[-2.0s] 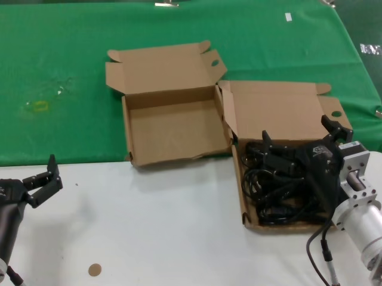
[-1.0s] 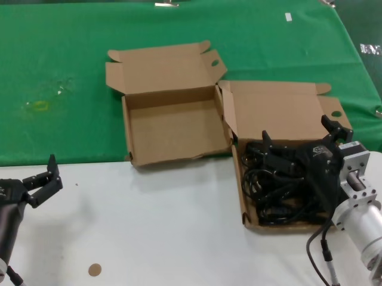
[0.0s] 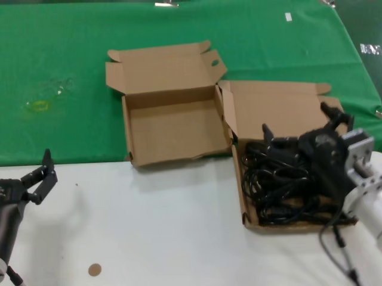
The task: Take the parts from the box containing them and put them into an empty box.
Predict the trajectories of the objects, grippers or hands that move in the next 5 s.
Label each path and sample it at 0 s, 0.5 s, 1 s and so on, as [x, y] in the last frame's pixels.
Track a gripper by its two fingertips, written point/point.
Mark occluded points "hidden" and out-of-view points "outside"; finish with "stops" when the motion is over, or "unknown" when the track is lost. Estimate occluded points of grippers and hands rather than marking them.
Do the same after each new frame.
bundled black power cord: [291, 186] [291, 186] [291, 186] [291, 186] [291, 186] [291, 185] [290, 180] [284, 161] [234, 127] [176, 122] [173, 119]
robot's left gripper: outside/[50, 153] [4, 152]/[40, 149] [16, 149]/[30, 148] [20, 148]/[26, 148] stops
robot's right gripper: [268, 127]/[324, 105] [274, 132]/[312, 84] [305, 187]/[303, 126] [323, 210]/[302, 152] [315, 207]/[296, 156] [306, 196]/[293, 164] [301, 187]/[294, 170] [294, 164]/[291, 154] [244, 135]/[241, 125] [189, 127]/[186, 117] [174, 125]/[172, 116]

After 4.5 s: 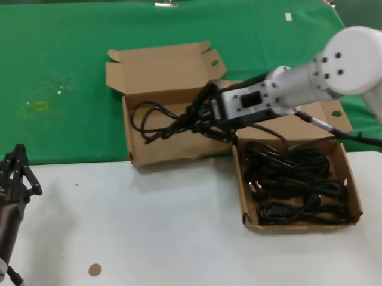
bundled black power cord: [176, 122] [173, 119] [170, 117] [168, 116] [168, 120] [168, 123] stops
robot's left gripper: [20, 148]/[25, 148] [20, 148]/[25, 148] [20, 148]/[25, 148] [20, 148]/[25, 148] [20, 148]/[25, 148] [20, 148]/[25, 148] [18, 148]/[28, 148] [6, 151]/[39, 149] outside/[48, 152] outside/[54, 155] outside/[54, 155]
robot's right gripper: [189, 127]/[186, 117] [174, 125]/[172, 116] [172, 120]/[170, 111] [177, 120]/[174, 109] [180, 124]/[174, 100] [185, 123]/[176, 82] [179, 130]/[173, 78] [164, 136]/[173, 80] [168, 134]/[195, 83] [193, 130]/[235, 92] [236, 132]/[289, 108]

